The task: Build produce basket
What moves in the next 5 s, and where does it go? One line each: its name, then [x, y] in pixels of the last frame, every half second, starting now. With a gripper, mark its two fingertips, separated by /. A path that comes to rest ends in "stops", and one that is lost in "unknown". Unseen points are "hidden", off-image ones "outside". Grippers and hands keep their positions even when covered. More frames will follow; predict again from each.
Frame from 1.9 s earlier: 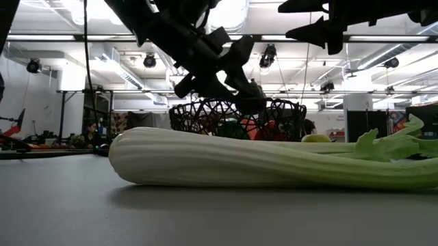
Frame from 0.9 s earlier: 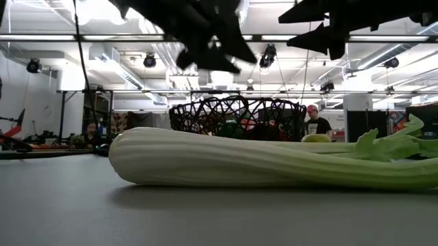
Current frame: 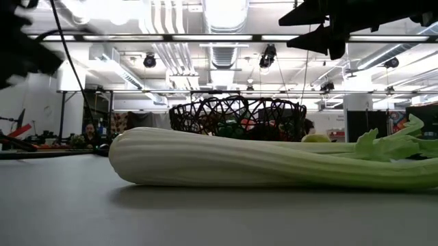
dark green cucumber: hidden hidden hidden [5, 139] hidden hidden hidden hidden [204, 5] [220, 27] [246, 61]
robot's left gripper: outside outside outside outside [112, 63]/[113, 62] outside outside outside outside outside outside
robot's right gripper: [280, 24]/[286, 43] [280, 24]/[286, 43] [280, 25]/[286, 43] [280, 28]/[287, 46] [281, 22]/[283, 43] outside/[251, 28] outside/[207, 3] outside outside/[200, 6] [240, 40]/[241, 41] [266, 65]/[259, 59]

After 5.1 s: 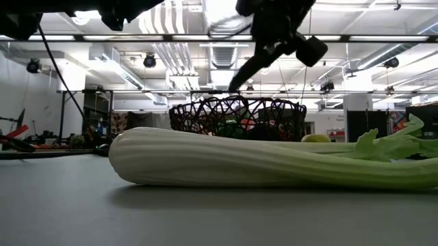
dark green cucumber: [251, 68] [247, 88] [247, 108] [246, 120] stops
robot's left gripper: outside outside outside outside outside [187, 33]/[179, 4] [182, 90]/[168, 71] [196, 131]/[185, 123] [199, 133]/[194, 130] [196, 137]/[195, 134] [195, 122]/[195, 122]
robot's right gripper: [266, 64]/[258, 58] [264, 78]/[255, 72] [264, 80]/[251, 71] [261, 66]/[250, 54] [260, 37]/[260, 33] outside outside/[291, 1] [305, 20]/[300, 23] [303, 35]/[299, 35] [282, 14]/[279, 14] outside/[283, 0]

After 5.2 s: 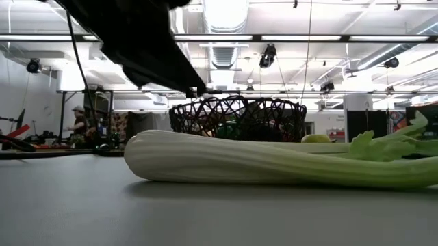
celery bunch: [283, 158] [283, 158] [283, 158] [284, 142] [285, 126] [262, 50] [180, 6] hidden hidden [166, 0] [169, 0]
robot's left gripper: [199, 88]/[199, 88] [197, 80]/[197, 80] [208, 128]/[206, 122] [205, 160]/[205, 160] [204, 155]/[204, 153] [195, 72]/[195, 71] outside outside outside outside outside

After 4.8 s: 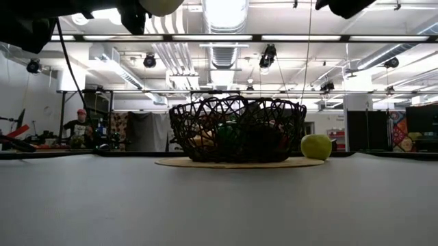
celery bunch: [168, 0] [171, 0] [203, 10] [236, 58] [242, 95] [234, 110] [231, 116] stops
robot's right gripper: outside outside outside [238, 58]/[239, 58] [245, 99]/[246, 98] [245, 106]/[249, 103] [242, 86]/[246, 83] [261, 53]/[261, 54] [291, 64]/[298, 66] [296, 80]/[314, 81] [306, 106]/[324, 107]

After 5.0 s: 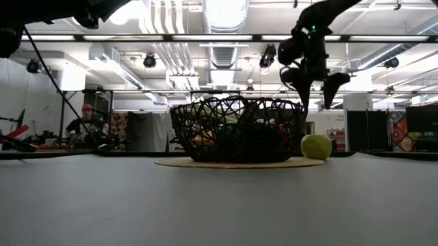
dark round fruit: [262, 137] [262, 137] [262, 137] [264, 137] [262, 138] [260, 139] [260, 139] [260, 139] [260, 139] [257, 139] [252, 139]
dark green cucumber: [246, 120] [246, 120] [246, 120] [249, 119] [245, 120] [242, 122] [242, 122] [242, 122] [242, 122] [242, 126] [241, 134]
celery bunch: [231, 116] [231, 116] [231, 116] [234, 112] [231, 113] [229, 115] [229, 115] [229, 115] [229, 115] [226, 115] [221, 116]
green apple: [316, 147] [316, 147] [316, 147] [319, 147] [320, 143] [316, 126] [305, 88] [286, 77] [275, 93] [274, 107] [274, 114]
robot's right gripper: [306, 106]/[324, 107] [306, 124]/[325, 124] [306, 131]/[325, 131] [305, 139]/[325, 139] [308, 139]/[323, 139] [311, 121]/[326, 121] [299, 79]/[314, 82] [270, 59]/[284, 66] [268, 82]/[281, 86] [264, 105]/[277, 107] [262, 105]/[277, 109]

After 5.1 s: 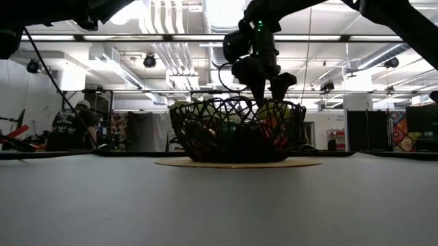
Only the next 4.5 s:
robot's left gripper: outside outside outside outside outside outside outside outside [369, 5]/outside [413, 49]/outside
robot's right gripper: [262, 105]/[277, 109] [268, 104]/[282, 107] [255, 88]/[270, 94] [231, 40]/[241, 49] [253, 15]/[254, 28] [285, 32]/[275, 44] [321, 11]/[304, 24] outside outside outside

